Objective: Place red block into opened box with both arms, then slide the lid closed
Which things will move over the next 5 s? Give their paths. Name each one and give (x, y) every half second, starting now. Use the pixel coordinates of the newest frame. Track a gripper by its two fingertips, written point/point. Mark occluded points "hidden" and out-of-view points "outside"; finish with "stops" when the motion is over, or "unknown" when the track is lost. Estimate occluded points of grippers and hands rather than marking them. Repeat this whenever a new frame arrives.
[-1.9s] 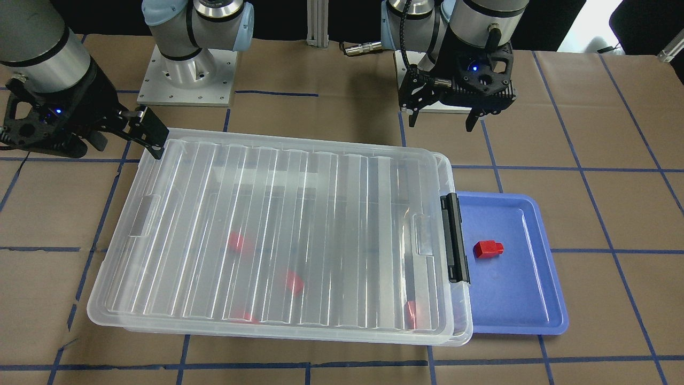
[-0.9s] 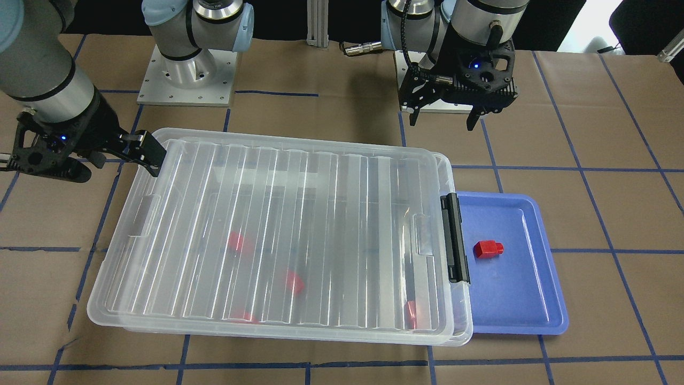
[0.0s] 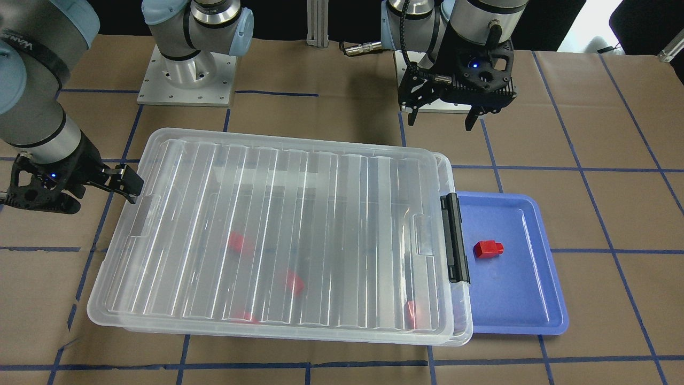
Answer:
clear plastic lid: (282, 234) (258, 232) (234, 230) (211, 228) (189, 227) (171, 226) stops
red block: (488, 249) (488, 249) (488, 249) (488, 249) (488, 249) (488, 249) (488, 249) (488, 249) (488, 249) (495, 242) (501, 225)
robot's left gripper: (464, 127)/(412, 122) (465, 128)/(413, 123) (488, 137)/(436, 123) (539, 158)/(494, 128) (552, 196)/(525, 157) (528, 234)/(514, 196) (507, 255)/(498, 218) (498, 259)/(490, 223) (491, 260)/(486, 235) (495, 256)/(492, 242) (509, 233)/(505, 218)
robot's right gripper: (133, 199)/(84, 193) (137, 202)/(89, 198) (95, 200)/(45, 199) (46, 189)/outside (26, 184)/outside (49, 178)/outside (110, 167)/(55, 154) (158, 156)/(106, 143) (162, 150)/(109, 137) (165, 149)/(112, 138) (168, 149)/(113, 141)

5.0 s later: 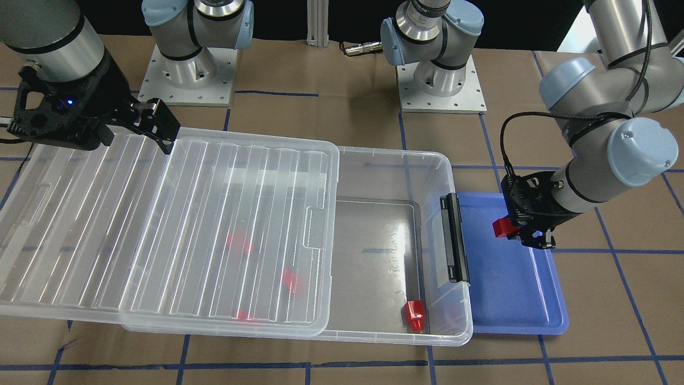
red block: (507, 227) (446, 211) (415, 214) (401, 228) (386, 241) stops
robot's left gripper: (509, 237)/(505, 221) (464, 215)/(458, 199) (400, 229)/(396, 214) (388, 242)/(384, 229) (387, 251)/(383, 235) (397, 253)/(387, 217) (417, 205)/(403, 164) (455, 170)/(422, 133) (483, 151)/(432, 133) (485, 151)/(431, 150) (484, 152)/(430, 149)
robot's right gripper: (168, 149)/(113, 141) (168, 149)/(114, 142) (168, 150)/(114, 142) (168, 151)/(114, 143) (164, 151)/(110, 144) (160, 151)/(105, 145) (107, 154)/(50, 152) (24, 170)/outside outside (6, 185)/outside (26, 192)/outside

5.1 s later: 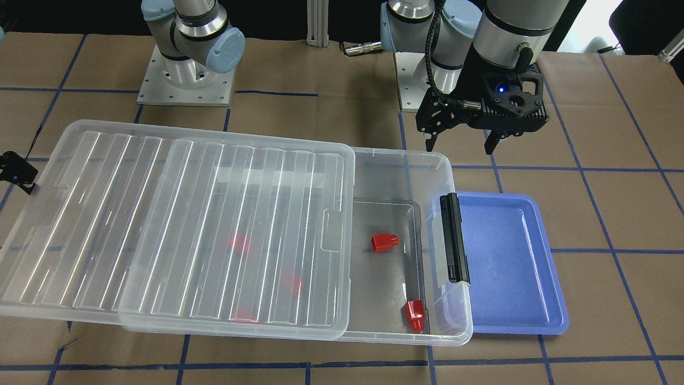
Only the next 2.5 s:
clear plastic lid: (188, 228) (228, 230) (267, 233) stops
robot's right gripper: (33, 192)/outside (74, 193)/(28, 191) (115, 195)/(69, 193) (127, 193)/(79, 191) (158, 174)/(108, 166) (187, 146)/(137, 136)

